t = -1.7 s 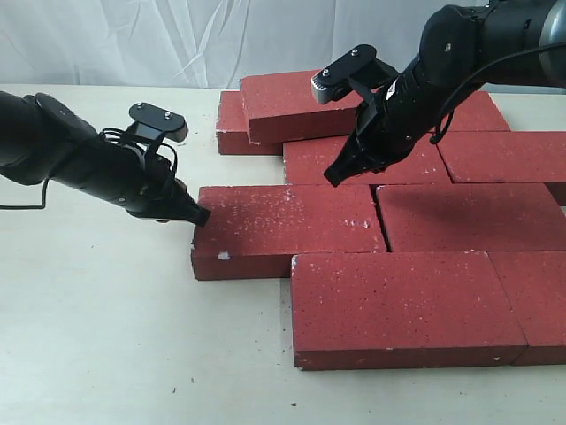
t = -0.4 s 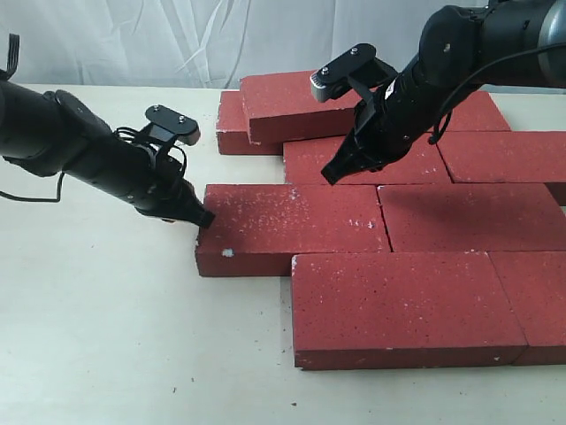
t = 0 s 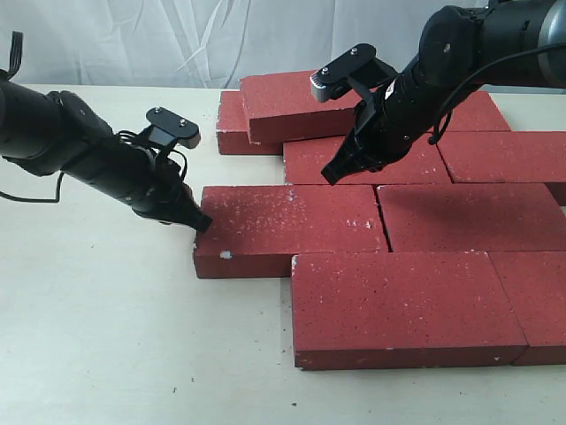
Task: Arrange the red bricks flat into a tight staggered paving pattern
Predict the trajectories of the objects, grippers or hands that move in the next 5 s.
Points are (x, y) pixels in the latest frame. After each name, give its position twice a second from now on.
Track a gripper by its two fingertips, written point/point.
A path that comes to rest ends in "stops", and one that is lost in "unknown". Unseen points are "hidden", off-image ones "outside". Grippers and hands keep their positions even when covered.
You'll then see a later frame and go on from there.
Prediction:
red brick: (319, 103) (319, 103) (319, 103) (319, 103) (319, 103) (319, 103) (319, 103) (323, 102) (327, 100) (290, 80) (246, 57)
robot's left gripper: (199, 218)/(199, 218) (192, 215)/(192, 215) (197, 225)/(198, 226) (192, 218)/(192, 218) (154, 189)/(154, 189) (139, 91)/(139, 91) (203, 88)/(203, 88) (228, 114)/(229, 115) (256, 115)/(256, 116) (234, 78)/(234, 78) (156, 78)/(156, 78)
robot's right gripper: (350, 168)/(350, 168) (350, 168)/(350, 168) (350, 168)/(350, 168) (350, 168)/(350, 168) (356, 165)/(356, 165) (406, 46)/(406, 46) (417, 42)/(417, 42) (406, 78)/(406, 78) (398, 92)/(398, 92) (387, 57)/(387, 57) (327, 45)/(327, 45)

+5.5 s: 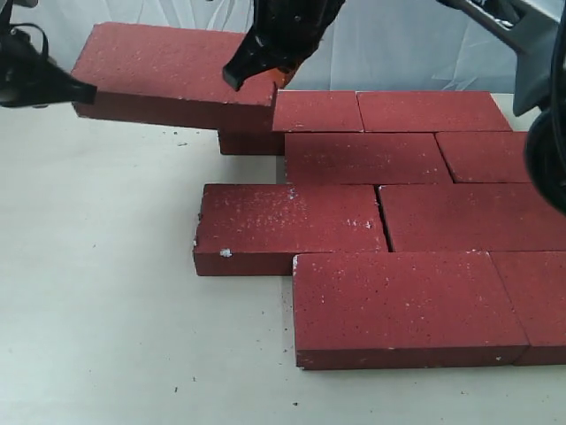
red brick: (175, 76) (123, 127) (109, 158) (119, 166) (122, 174) (121, 174) (120, 174) (119, 174) (125, 173) (130, 171) (132, 169)
robot's left gripper: (83, 93)/(83, 93) (26, 131)/(27, 131) (19, 168)/(19, 168) (27, 178)/(28, 178) (29, 177)/(30, 177) outside outside (9, 182)/(9, 182) (37, 174)/(37, 174) (46, 161)/(47, 161) (62, 143)/(62, 143)
robot's right gripper: (267, 87)/(267, 87) (209, 142)/(209, 142) (191, 164)/(191, 164) (203, 164)/(203, 164) (216, 160)/(216, 160) (233, 112)/(233, 112) (277, 167)/(277, 167) (264, 128)/(264, 128) stops

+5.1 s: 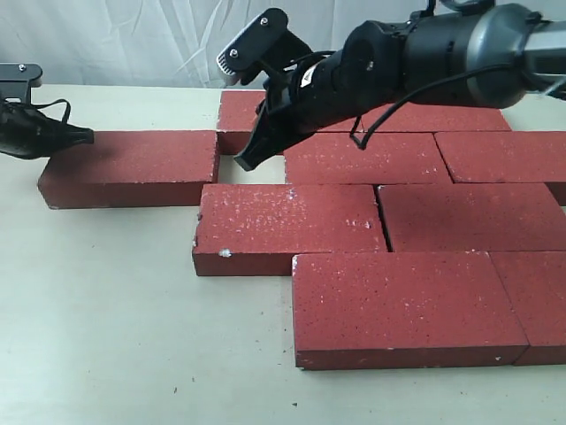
red brick: (132, 169) (132, 169) (132, 169) (133, 170) (134, 171) (134, 172) (134, 172) (134, 172) (142, 171) (157, 170) (183, 169)
robot's left gripper: (63, 144)/(63, 144) (62, 147)/(62, 147) (62, 147)/(62, 147) (62, 147)/(63, 147) (61, 145)/(61, 145) (41, 153)/(42, 153) (27, 156)/(28, 156) (25, 164)/(25, 164) (52, 176)/(53, 176) (75, 172)/(76, 172) (107, 166)/(107, 166)
robot's right gripper: (257, 129)/(257, 129) (187, 112)/(187, 112) (192, 127)/(192, 127) (192, 133)/(192, 133) (193, 109)/(193, 109) (177, 126)/(177, 126) (247, 162)/(247, 162) (336, 156)/(336, 156) (348, 136)/(348, 136) (339, 143)/(339, 143) (338, 141)/(338, 141)

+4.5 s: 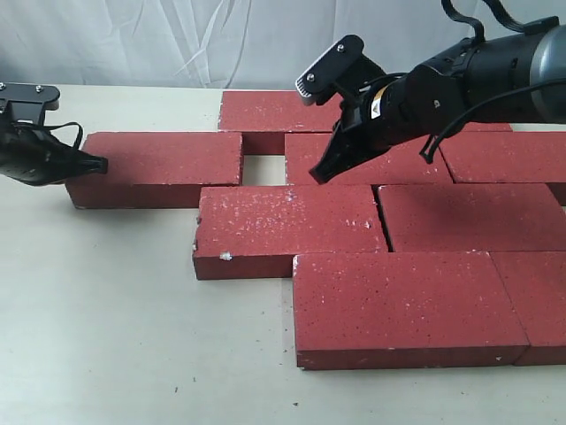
red brick: (157, 170) (183, 169) (203, 168) stops
robot's left gripper: (75, 172)/(76, 172) (107, 166)/(107, 166) (128, 162)/(128, 162) (130, 162)/(130, 162) (118, 161)/(118, 161) (96, 150)/(96, 150) (95, 80)/(96, 80) (46, 105)/(47, 105) outside outside outside
robot's right gripper: (339, 143)/(339, 143) (338, 141)/(338, 141) (336, 138)/(336, 138) (336, 138)/(336, 138) (335, 137)/(335, 137) (332, 121)/(332, 121) (343, 109)/(343, 109) (495, 84)/(495, 84) outside outside outside

